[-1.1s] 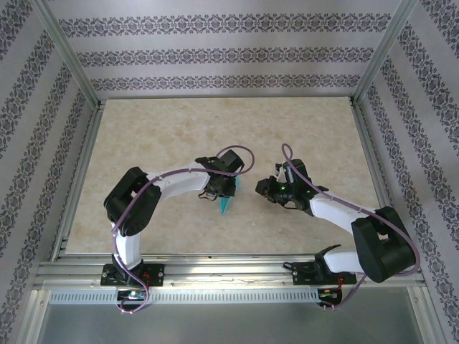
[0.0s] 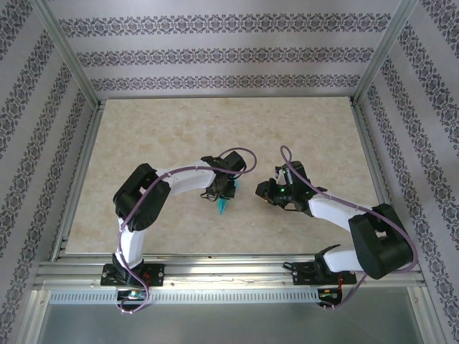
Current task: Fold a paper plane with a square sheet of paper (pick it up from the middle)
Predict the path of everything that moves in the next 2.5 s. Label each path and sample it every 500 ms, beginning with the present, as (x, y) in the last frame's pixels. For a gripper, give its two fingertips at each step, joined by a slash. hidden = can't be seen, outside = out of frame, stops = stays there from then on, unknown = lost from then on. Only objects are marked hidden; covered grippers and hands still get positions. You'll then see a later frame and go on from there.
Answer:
blue paper plane: (227, 189) (230, 180) (228, 176) (227, 174) stops
robot's left gripper: (220, 195)/(224, 195) (218, 186)/(228, 187) (218, 180)/(230, 180) (200, 167)/(218, 165) (132, 165)/(157, 159) (135, 166)/(159, 165)
robot's right gripper: (255, 192)/(258, 194) (256, 192)/(259, 194) (267, 182)/(271, 184) (295, 158)/(314, 163) (297, 169)/(320, 169) (298, 158)/(322, 158)

